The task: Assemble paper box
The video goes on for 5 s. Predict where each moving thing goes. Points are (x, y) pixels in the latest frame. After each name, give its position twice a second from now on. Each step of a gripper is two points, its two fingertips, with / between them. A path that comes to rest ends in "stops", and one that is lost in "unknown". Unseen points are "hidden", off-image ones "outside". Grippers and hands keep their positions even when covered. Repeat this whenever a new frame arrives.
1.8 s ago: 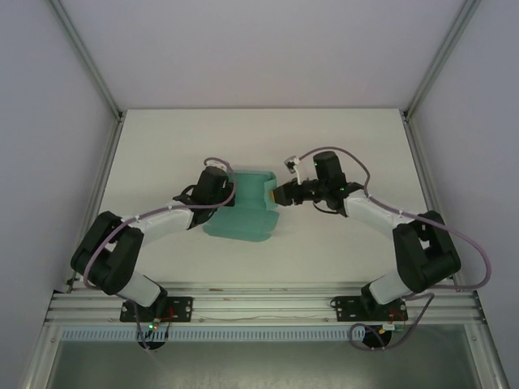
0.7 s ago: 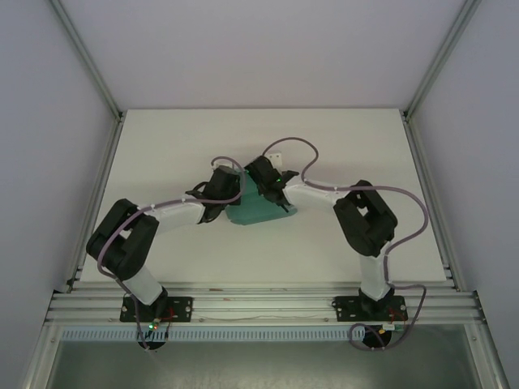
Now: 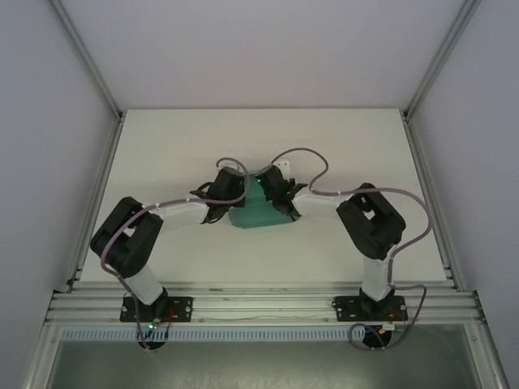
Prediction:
teal paper box: (258, 199) (262, 199) (260, 211) (258, 223) (257, 232) (259, 229) (261, 226) (262, 224) (262, 224) (262, 224) (261, 214)
robot's left gripper: (237, 188)/(239, 188) (239, 186)/(241, 186) (238, 185)/(239, 185) (252, 185)/(253, 186) (258, 212)/(259, 214) (255, 205)/(256, 207) (256, 196)/(258, 204) (260, 184)/(267, 209) (251, 149)/(276, 170) (180, 184)/(209, 179) (174, 188)/(203, 180)
robot's right gripper: (273, 183)/(276, 182) (279, 180)/(279, 180) (267, 181)/(290, 175) (291, 174)/(320, 169) (309, 189)/(338, 187) (311, 193)/(341, 192) (320, 193)/(350, 194) (322, 194)/(352, 195) (306, 208)/(333, 198) (262, 208)/(269, 188) (258, 204)/(261, 199)

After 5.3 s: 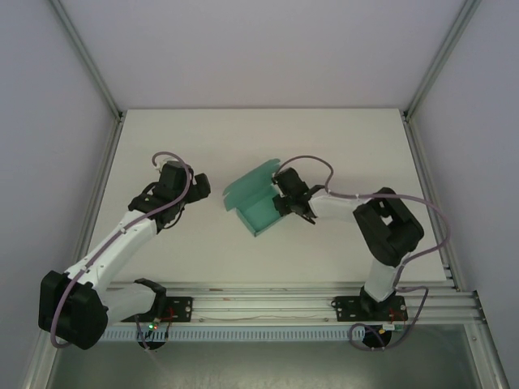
teal paper box: (259, 199) (274, 193) (273, 193) (273, 193) (273, 192) (273, 185) (273, 178) (272, 177) (271, 178) (269, 186) (266, 194)
robot's left gripper: (173, 188)/(202, 180) (184, 184)/(213, 179) (221, 168)/(244, 178) (245, 161)/(256, 174) (251, 171)/(253, 173) (254, 167)/(254, 168) (254, 159)/(255, 159) (255, 160)/(256, 160) (257, 166)/(257, 166) (253, 180)/(259, 180) (228, 178)/(255, 176)
robot's right gripper: (276, 202)/(279, 200) (286, 213)/(293, 212) (287, 191)/(313, 183) (293, 175)/(304, 163) (296, 178)/(298, 175) (297, 173)/(297, 173) (291, 164)/(291, 164) (288, 165)/(288, 165) (290, 170)/(290, 170) (290, 180)/(290, 180) (285, 184)/(286, 183)

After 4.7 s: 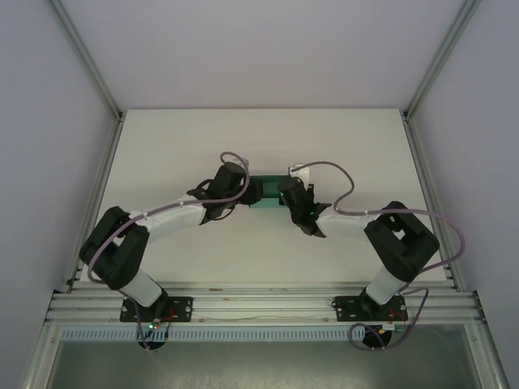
teal paper box: (268, 191) (263, 197) (259, 203) (261, 204) (265, 204) (265, 204) (264, 205) (263, 204) (265, 196) (274, 199) (277, 199)
robot's left gripper: (246, 185)/(261, 186) (219, 168)/(245, 161) (231, 186)/(250, 180) (237, 196)/(251, 191) (242, 195)/(252, 191) (248, 191)/(252, 190) (245, 191)/(247, 190) (243, 191)/(245, 190) (233, 174)/(251, 171) (258, 187)/(269, 216) (257, 187)/(264, 215)
robot's right gripper: (287, 182)/(288, 182) (283, 185)/(283, 185) (277, 190)/(278, 190) (274, 207)/(280, 204) (284, 223)/(305, 214) (288, 212)/(315, 205) (274, 200)/(296, 201) (267, 198)/(276, 202) (272, 188)/(278, 192) (283, 182)/(289, 192) (281, 187)/(288, 200)

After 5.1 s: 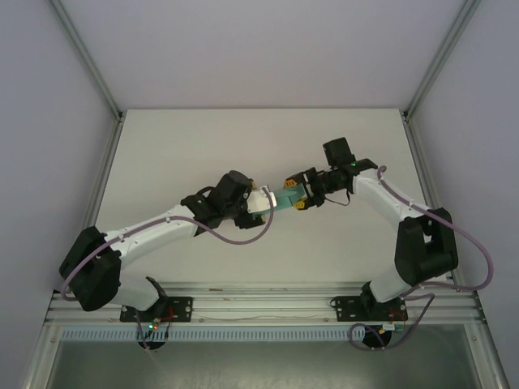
robot's left gripper: (257, 188)/(264, 213) (259, 191)/(263, 204) (258, 194)/(260, 205) (257, 206)/(258, 217) (265, 201)/(265, 212) (267, 201)/(267, 212) (267, 201)/(267, 211) (268, 201)/(268, 211) (268, 199)/(270, 211) (270, 196)/(273, 214) (255, 182)/(267, 209)
robot's right gripper: (282, 187)/(288, 200) (282, 184)/(288, 200) (299, 172)/(308, 195) (326, 171)/(351, 169) (302, 202)/(314, 189) (298, 197)/(304, 188) (296, 193)/(296, 193) (295, 195)/(296, 195) stops

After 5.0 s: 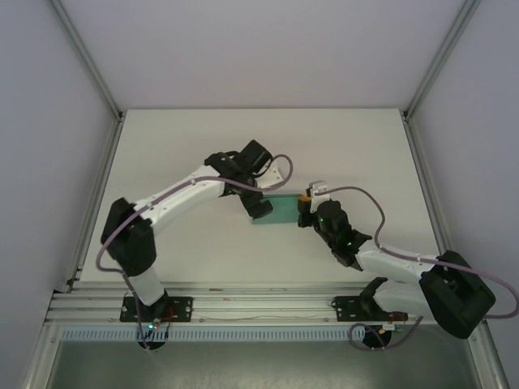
robot's left gripper: (253, 181)/(266, 207) (247, 183)/(256, 193) (244, 182)/(258, 195) (249, 194)/(251, 196) (253, 195)/(254, 195) (256, 196)/(256, 196) (257, 200)/(257, 200) (260, 200)/(260, 201) (261, 199)/(262, 199) (254, 200)/(263, 203) (240, 189)/(267, 194)
robot's right gripper: (297, 198)/(297, 198) (294, 196)/(294, 196) (294, 195)/(294, 195) (294, 195)/(294, 195) (295, 197)/(295, 197) (296, 197)/(296, 197) (297, 199)/(297, 199) (293, 203)/(307, 198) (301, 183)/(317, 181) (303, 193)/(313, 194) (303, 194)/(311, 194)

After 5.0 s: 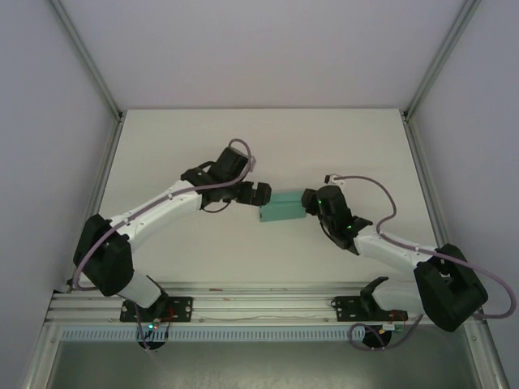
robot's left gripper: (240, 189)/(267, 194) (254, 202)/(266, 202) (262, 200)/(264, 200) (256, 191)/(268, 191) (230, 162)/(258, 164) (176, 175)/(206, 169) (175, 178)/(205, 172) (175, 178)/(205, 172) (175, 178)/(205, 172) (175, 175)/(205, 169) (150, 182)/(180, 175)
robot's right gripper: (303, 194)/(311, 194) (302, 194)/(310, 194) (304, 194)/(305, 194) (298, 192)/(306, 192) (278, 185)/(303, 172) (273, 206)/(279, 178) (271, 214)/(271, 192) (273, 198)/(273, 183) (273, 226)/(270, 197) (281, 218)/(291, 187) (329, 171)/(359, 164)

